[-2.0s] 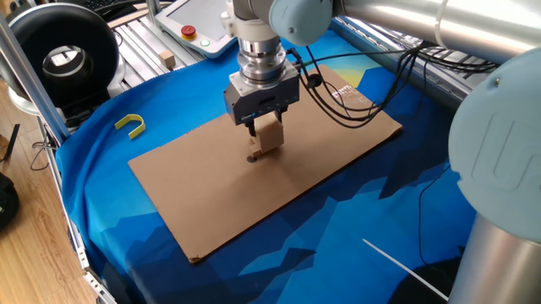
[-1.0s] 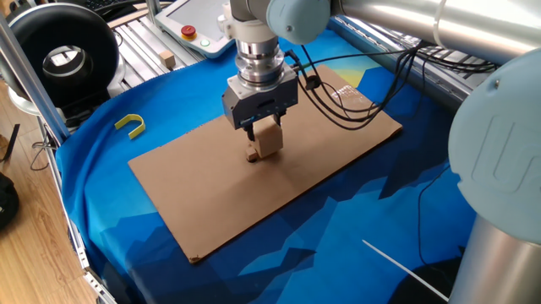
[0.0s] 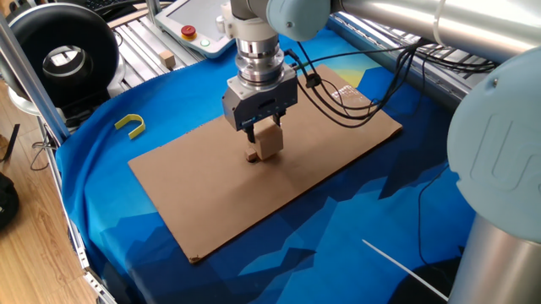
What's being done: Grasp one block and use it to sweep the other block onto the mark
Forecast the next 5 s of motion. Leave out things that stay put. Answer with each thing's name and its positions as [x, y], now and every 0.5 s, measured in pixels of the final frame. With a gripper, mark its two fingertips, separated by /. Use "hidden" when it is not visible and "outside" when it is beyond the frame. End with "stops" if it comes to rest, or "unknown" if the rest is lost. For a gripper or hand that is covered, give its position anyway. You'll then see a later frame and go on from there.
large wooden block: [267, 139] [268, 139] [268, 140] [269, 140] [268, 130] [256, 121] [238, 118] [221, 115] [226, 121] [239, 128] [241, 128]
gripper: [264, 134]/[267, 132] [266, 134]/[268, 133] [266, 135]/[268, 133] [266, 135]/[269, 134] [268, 124]/[271, 123] [255, 107]/[258, 105] [233, 100]/[236, 99] [218, 105]/[221, 104] [225, 118]/[228, 117] [243, 128]/[247, 127] [236, 119]/[239, 118]

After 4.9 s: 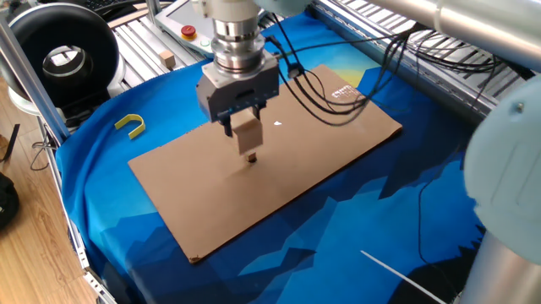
large wooden block: [246, 133] [223, 112] [220, 109] [249, 127] [269, 143] [277, 146] [276, 141] [279, 144] [296, 144] [310, 143] [315, 141]
gripper: [242, 126]/[245, 124] [220, 106]/[223, 105] [218, 103]/[221, 102] [244, 120]/[247, 119] [269, 138]/[272, 136] [278, 144]/[281, 143] [273, 135]/[275, 133] [276, 135]/[278, 133] [288, 138]/[290, 137] [311, 135]/[313, 134] [314, 135]/[316, 133]

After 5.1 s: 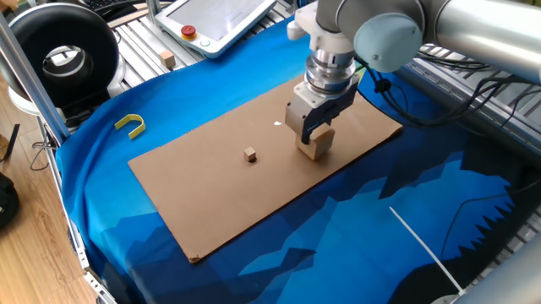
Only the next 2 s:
gripper: [315, 134]/[317, 132] [318, 134]/[320, 133] [297, 137]/[324, 120] [302, 140]/[336, 118] [293, 127]/[323, 110]

